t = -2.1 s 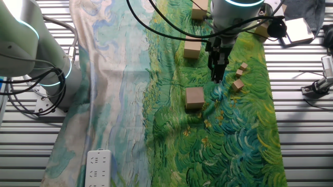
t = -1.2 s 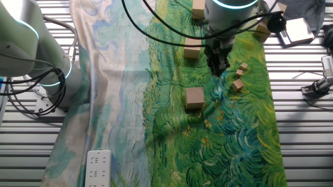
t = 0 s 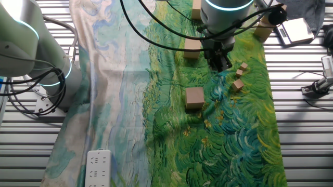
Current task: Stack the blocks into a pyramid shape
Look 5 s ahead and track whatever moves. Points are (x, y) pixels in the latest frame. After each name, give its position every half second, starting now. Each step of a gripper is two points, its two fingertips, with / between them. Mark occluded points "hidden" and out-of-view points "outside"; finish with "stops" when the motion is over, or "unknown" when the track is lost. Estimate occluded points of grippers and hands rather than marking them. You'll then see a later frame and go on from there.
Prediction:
gripper: (212, 67)/(212, 67) (222, 68)/(222, 68) (237, 71)/(237, 71) (240, 65)/(240, 65) (229, 61)/(229, 61) (221, 57)/(221, 57) (216, 59)/(216, 59) stops

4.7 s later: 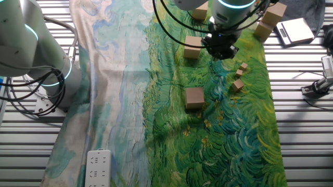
gripper: (215, 59)/(215, 59) (215, 59)/(215, 59) (215, 59)/(215, 59) (203, 45)/(203, 45) (198, 38)/(200, 39) (190, 35)/(205, 39) (183, 36)/(208, 40) (182, 38)/(207, 43) (181, 40)/(205, 44) (184, 40)/(203, 45) (187, 42)/(201, 45)

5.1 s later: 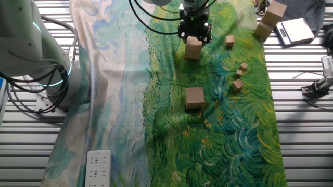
large light wooden cube: (194, 47) (196, 48) (198, 60) (194, 69) (192, 74) (190, 77) stops
gripper: (188, 42)/(203, 45) (189, 46)/(205, 48) (189, 56)/(205, 57) (185, 66)/(202, 66) (182, 70)/(198, 70) (180, 73)/(197, 73) (182, 74)/(199, 74) stops

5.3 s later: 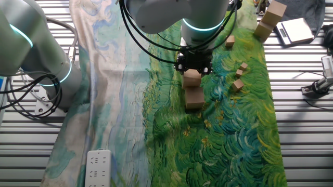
gripper: (183, 73)/(200, 75) (183, 72)/(200, 74) (184, 74)/(200, 76) (184, 76)/(201, 78) (185, 77)/(201, 79) (184, 79)/(200, 80) stops

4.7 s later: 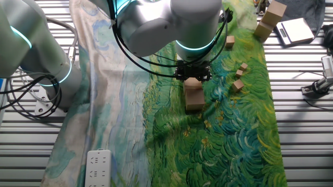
gripper: (184, 80)/(200, 81) (183, 81)/(202, 82) (180, 74)/(207, 76) (180, 57)/(206, 63) (187, 50)/(200, 54) (193, 49)/(194, 49) stops

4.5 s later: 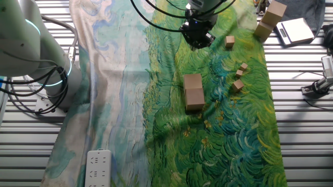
gripper: (193, 49)/(193, 49) (193, 48)/(193, 48) (196, 38)/(196, 38) (199, 19)/(199, 19) (198, 8)/(198, 8) (196, 2)/(196, 2) (195, 2)/(195, 2) (194, 0)/(194, 0) stops

